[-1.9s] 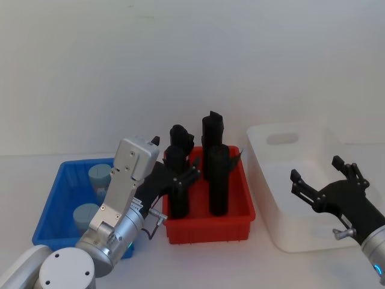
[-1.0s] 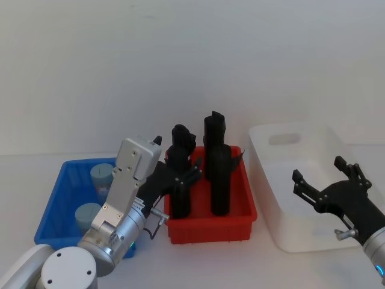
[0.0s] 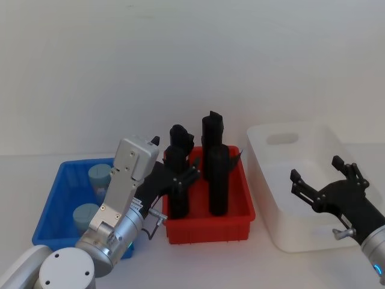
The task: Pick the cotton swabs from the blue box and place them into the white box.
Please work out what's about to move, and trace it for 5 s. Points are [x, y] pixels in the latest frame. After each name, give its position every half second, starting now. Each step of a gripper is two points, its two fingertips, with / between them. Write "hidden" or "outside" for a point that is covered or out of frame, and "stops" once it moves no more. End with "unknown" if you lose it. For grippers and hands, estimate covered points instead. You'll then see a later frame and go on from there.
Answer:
black roll of garbage bags: [220, 180] [220, 180] [220, 180] [220, 180] [220, 180] [220, 180] [220, 180] [218, 180] [217, 179] [214, 179] [211, 179]
robot's right gripper: [295, 174]/[335, 161] [295, 174]/[335, 161] [295, 174]/[335, 161] [282, 167]/[321, 154] [245, 157]/[279, 143] [225, 161]/[256, 144] [217, 167]/[245, 146] [208, 172]/[235, 152] [198, 171]/[225, 153] [194, 169]/[216, 155] [196, 166]/[210, 157]

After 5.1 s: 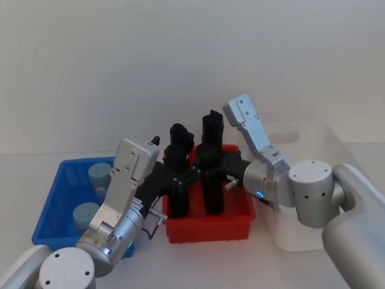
black roll of garbage bags: [211, 178] [224, 149] [252, 109] [293, 99] [310, 158] [310, 172] [307, 169] [310, 168] stops
robot's left gripper: [158, 142]/[196, 162] [158, 142]/[196, 162] [158, 142]/[196, 162] [158, 142]/[196, 162] [158, 142]/[196, 162] [158, 142]/[196, 162] [136, 145]/[176, 162] [99, 169]/[139, 182] [74, 198]/[114, 207] [65, 206]/[103, 214] [72, 207]/[109, 215]
robot's right gripper: [197, 165]/[210, 156] [204, 134]/[218, 126] [237, 89]/[253, 82] [283, 78]/[301, 73] [311, 105]/[335, 102] [313, 117]/[352, 115] [316, 121]/[355, 120] stops

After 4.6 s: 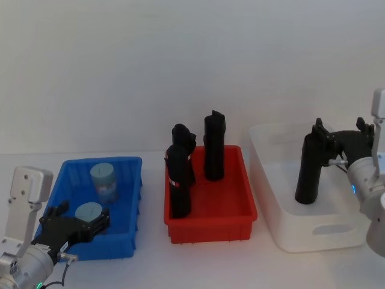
cotton swab jar with light blue lid: [90, 220] [90, 220] [90, 220] [90, 220] [91, 221] [93, 222] [96, 222] [97, 219] [109, 190] [119, 153] [140, 122]
robot's left gripper: [65, 207]/[104, 214] [73, 207]/[109, 215] [72, 206]/[107, 215] [70, 209]/[106, 219] [79, 213]/[113, 223] [82, 214]/[113, 224] [87, 215]/[109, 222] [88, 212]/[111, 219] [97, 181]/[121, 191] [103, 140]/[129, 153] [127, 104]/[154, 120]
robot's right gripper: [317, 122]/[356, 121] [317, 122]/[356, 121] [317, 122]/[356, 121] [317, 122]/[356, 121] [317, 122]/[356, 121] [317, 122]/[356, 121] [317, 122]/[356, 121] [317, 122]/[356, 121] [317, 122]/[356, 121] [315, 121]/[354, 119] [294, 117]/[332, 108]

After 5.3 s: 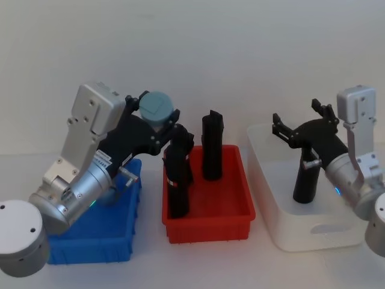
cotton swab jar with light blue lid: [158, 113] [171, 112] [184, 110] [198, 108] [214, 113] [225, 118] [228, 120] [228, 120] [228, 121] [230, 119] [252, 114]
robot's left gripper: [148, 99]/[174, 116] [171, 102]/[195, 119] [177, 96]/[201, 114] [193, 94]/[217, 112] [213, 99]/[236, 117] [219, 104]/[241, 122] [222, 106]/[244, 124] [223, 106]/[246, 124] [224, 106]/[246, 124] [218, 103]/[251, 130] [218, 102]/[251, 130]
robot's right gripper: [277, 117]/[314, 104] [254, 125]/[288, 105] [236, 143]/[267, 118] [227, 152]/[255, 122] [221, 147]/[249, 116] [218, 142]/[247, 112] [212, 140]/[241, 109] [214, 133]/[233, 113] [214, 133]/[232, 113] [214, 132]/[233, 112] [237, 123]/[258, 107]

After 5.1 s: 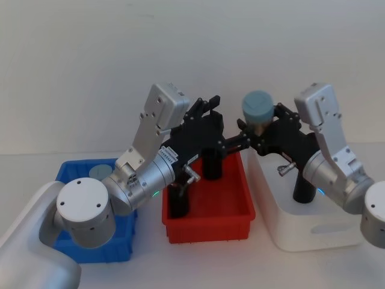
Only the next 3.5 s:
cotton swab jar with light blue lid: [257, 113] [297, 111] [319, 118] [316, 127] [314, 128] [312, 128] stops
robot's right gripper: [244, 121]/[266, 106] [281, 117]/[305, 107] [303, 124]/[327, 120] [296, 119]/[327, 118] [292, 117]/[328, 116] [292, 116]/[327, 116] [292, 116]/[327, 116] [291, 111]/[326, 111]

